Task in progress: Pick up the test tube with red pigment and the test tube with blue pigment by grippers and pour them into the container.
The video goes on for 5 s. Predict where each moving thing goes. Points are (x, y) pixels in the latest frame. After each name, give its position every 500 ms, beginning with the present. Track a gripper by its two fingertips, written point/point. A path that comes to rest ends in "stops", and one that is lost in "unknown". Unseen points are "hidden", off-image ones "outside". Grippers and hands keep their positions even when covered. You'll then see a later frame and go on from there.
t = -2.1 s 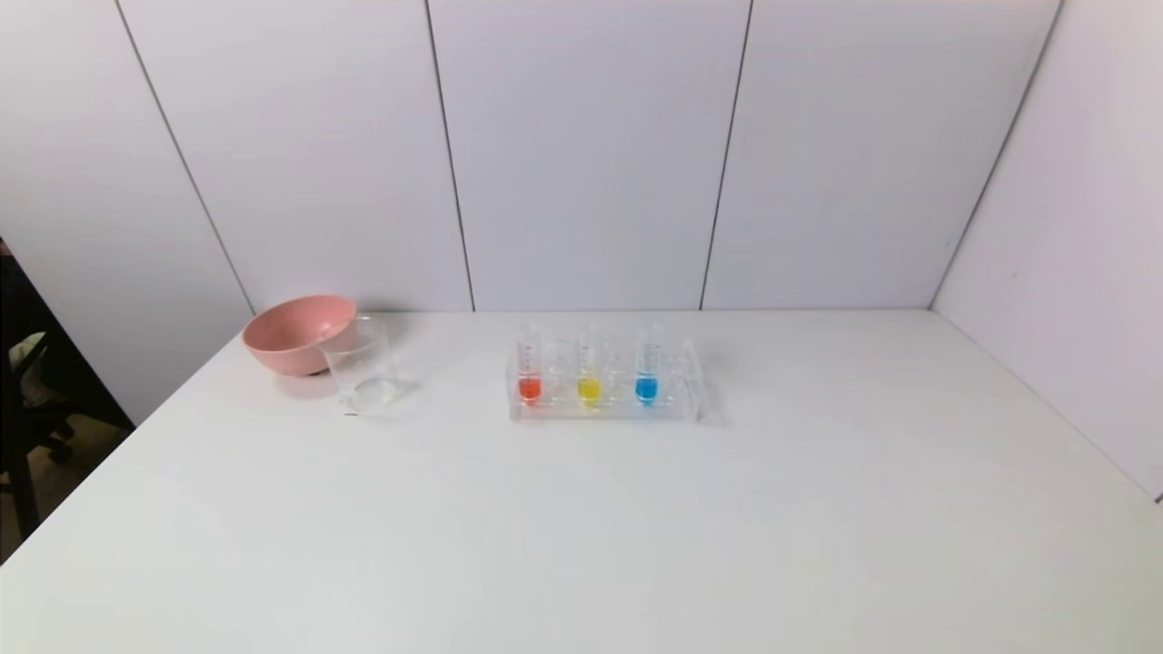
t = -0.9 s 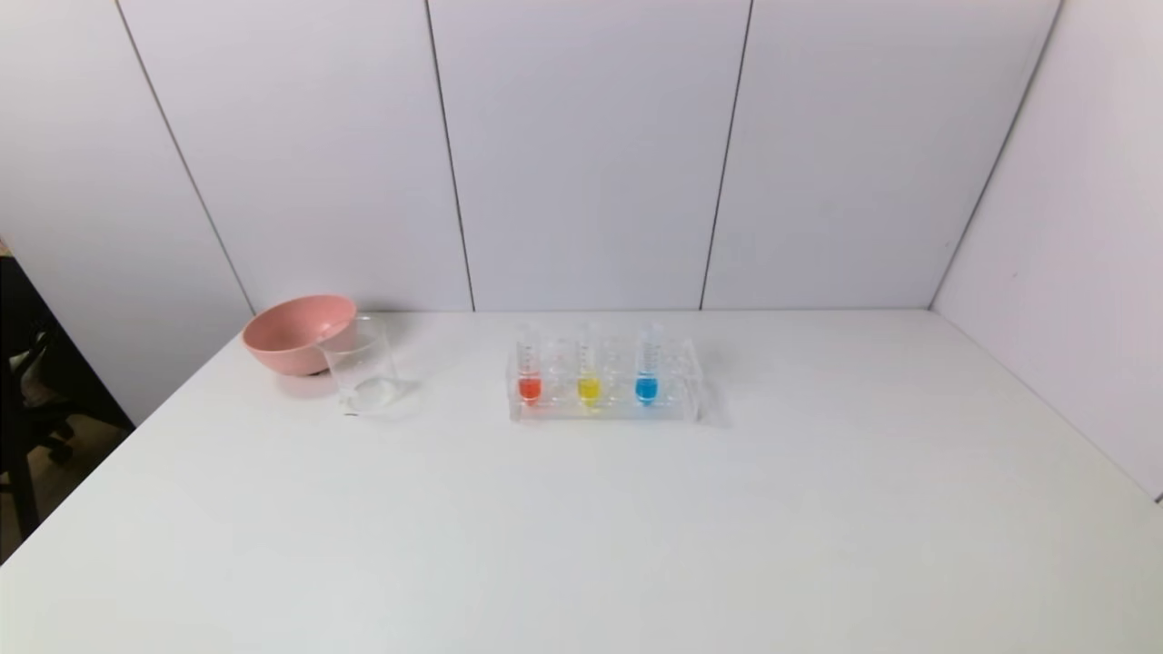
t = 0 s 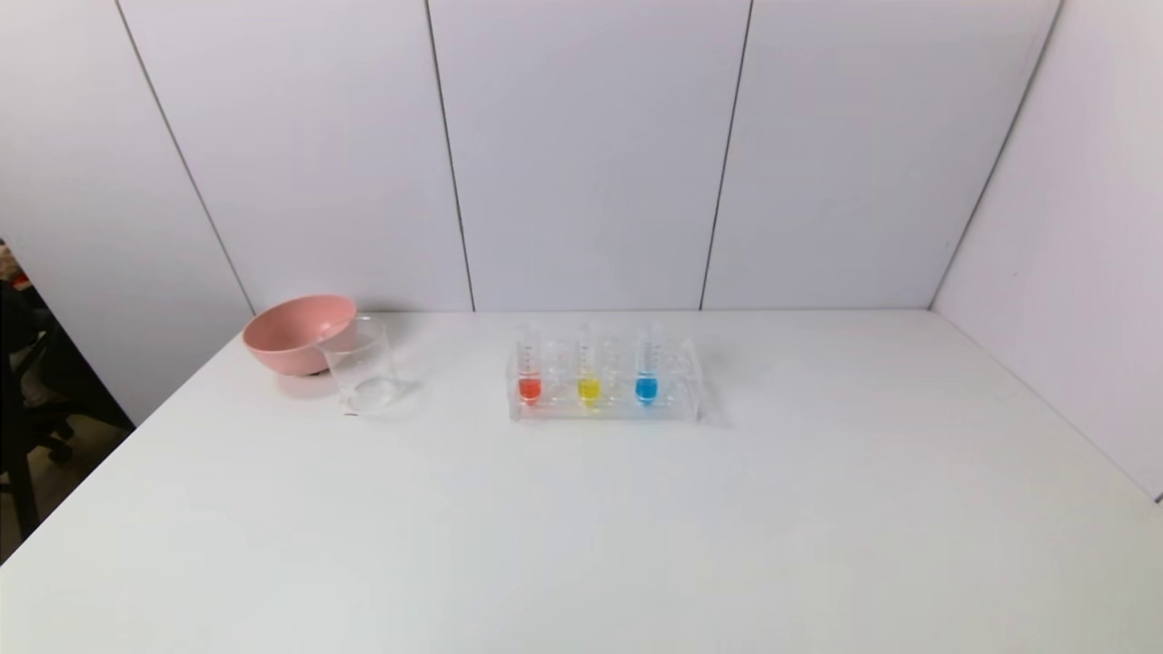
robot's left gripper: outside outside outside/(36, 368) (79, 251)/(181, 261) (224, 212)/(309, 215) (310, 223)/(385, 228) (372, 240)/(437, 250) (426, 263)/(472, 283) (455, 270)/(490, 299) (483, 289)/(504, 330) (501, 302)/(518, 343)

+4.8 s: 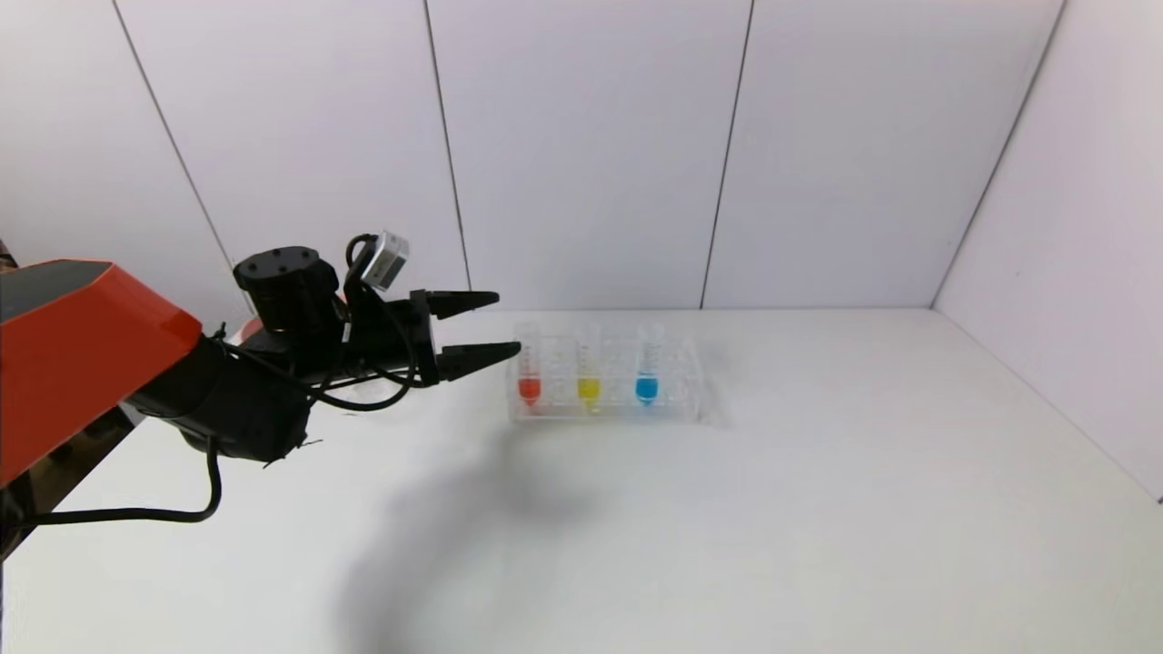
robot's left gripper: (493, 301)/(511, 343) (514, 305)/(532, 346) (518, 309)/(541, 346) (524, 317)/(547, 354) (527, 322)/(550, 358) (529, 328)/(552, 364) (530, 329)/(553, 364) (534, 333)/(552, 360) (539, 342)/(545, 350) (540, 340)/(545, 348) (542, 328)/(547, 336)

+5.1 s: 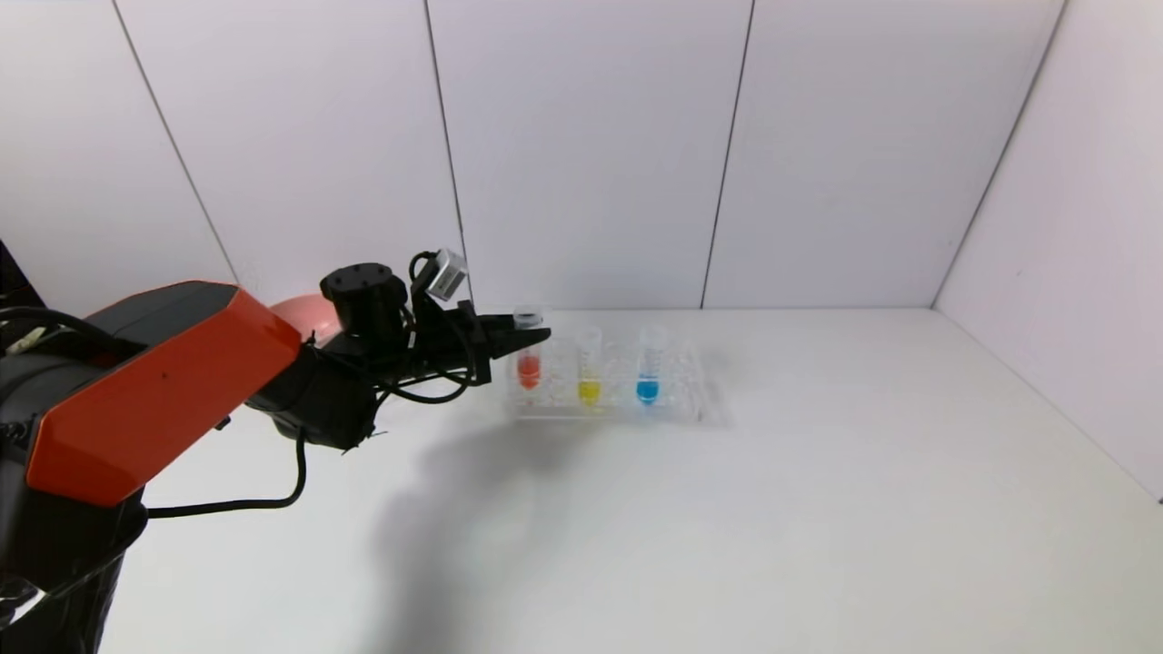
test tube with red pigment: (529, 349) (525, 327) (515, 306) (482, 274) (442, 259) (399, 247) (341, 237) (287, 242) (251, 254) stops
robot's left gripper: (542, 325)/(547, 333) (539, 299)/(544, 308) (529, 277)/(534, 285) (495, 250)/(505, 255) (446, 228)/(459, 231) (398, 216)/(413, 218) (345, 207)/(361, 208) (282, 207)/(298, 207) (244, 224)/(260, 224) stops

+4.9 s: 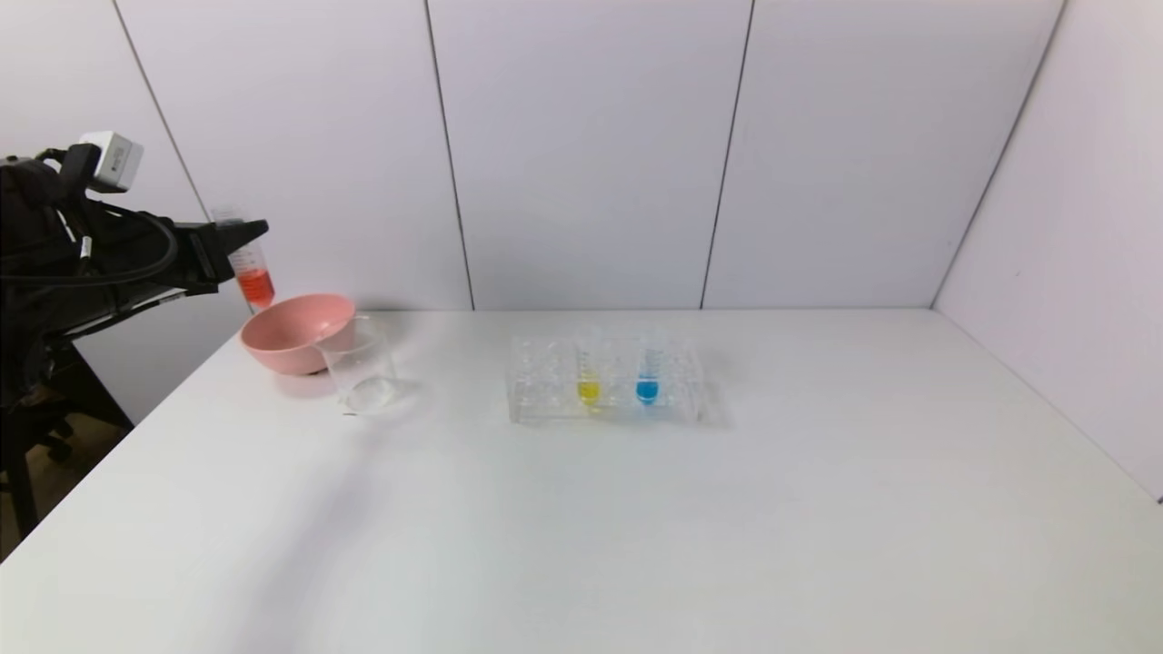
test tube with red pigment: (244, 258) (245, 259) (248, 265) (254, 276) (257, 281) (258, 287) (254, 296) stops
robot's left gripper: (241, 226)/(257, 226) (240, 222)/(256, 223) (250, 233)/(265, 236) (262, 247)/(276, 251) (269, 251)/(282, 257) (271, 259)/(283, 267) (270, 277)/(278, 290) (273, 282)/(279, 296) (272, 284)/(276, 300) stops

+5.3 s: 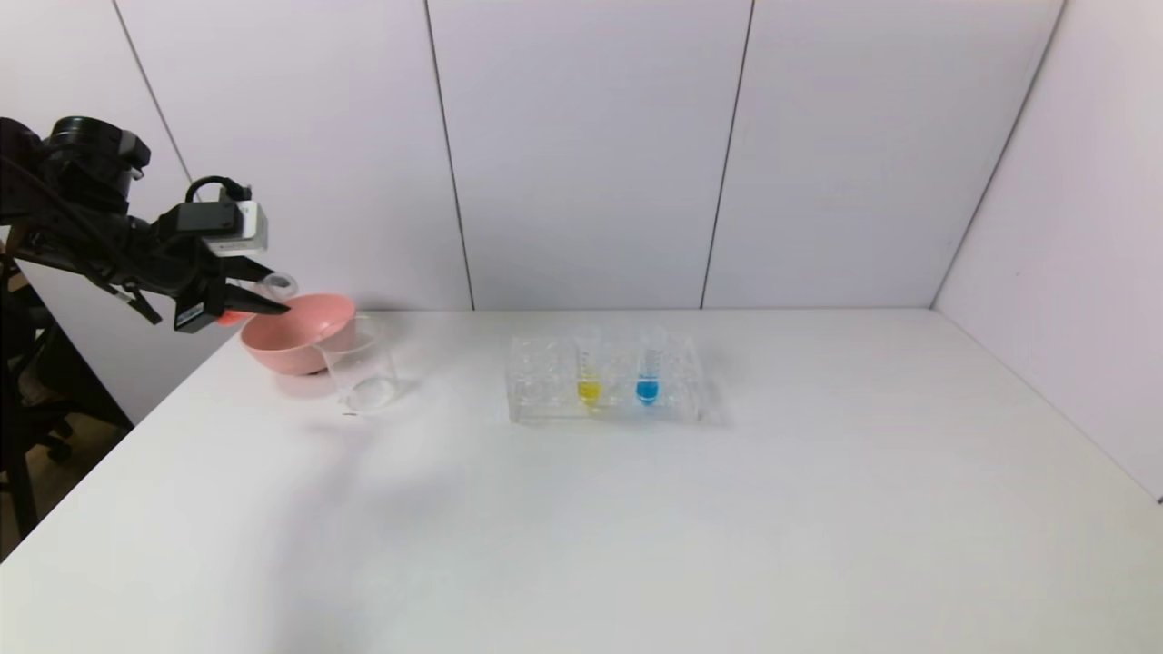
test tube with red pigment: (256, 300) (258, 301) (265, 302) (270, 304) (274, 305) (276, 305) stops
robot's left gripper: (280, 287)/(280, 304) (280, 292)/(280, 309) (292, 294)/(293, 310) (292, 298)/(293, 314) (300, 300)/(301, 316) stops

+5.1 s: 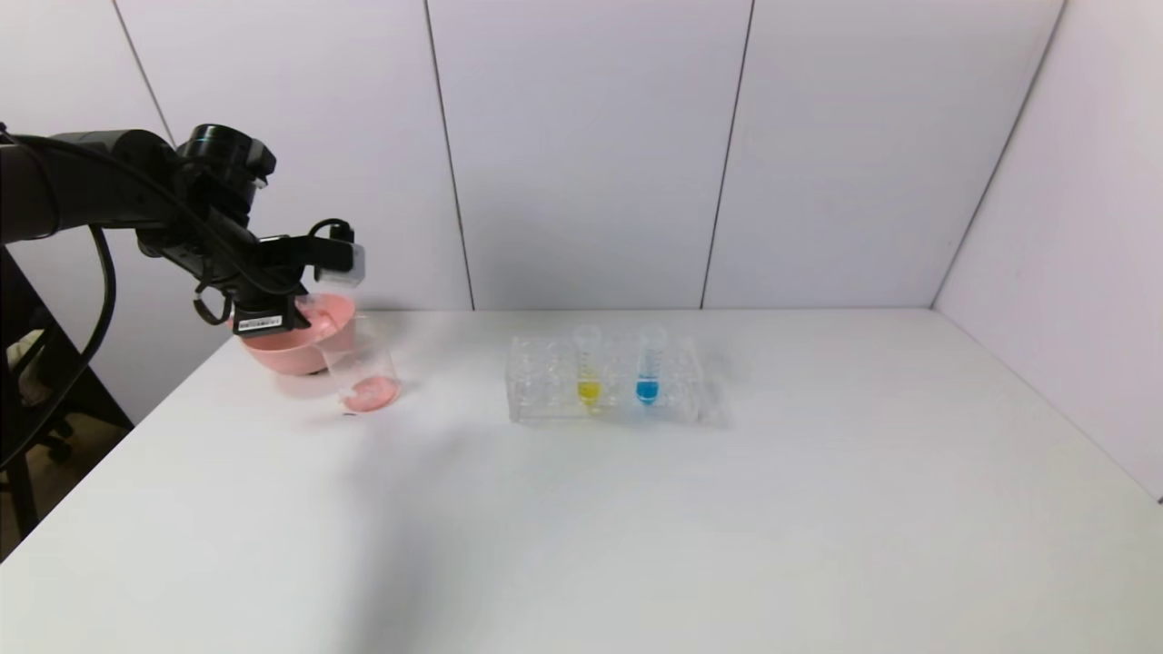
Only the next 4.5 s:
test tube with red pigment: (283, 307) (285, 306) (285, 305) (284, 305) (283, 304) (283, 303) (285, 294) (275, 240) (242, 183) (228, 171)
robot's left gripper: (305, 303)/(305, 320) (305, 302)/(304, 318) (305, 304)/(304, 321) (301, 304)/(300, 321) (304, 306)/(302, 322) (302, 306)/(300, 322) (308, 292)/(309, 308) (297, 210)/(308, 225) (253, 152)/(272, 161) (211, 130)/(232, 129)

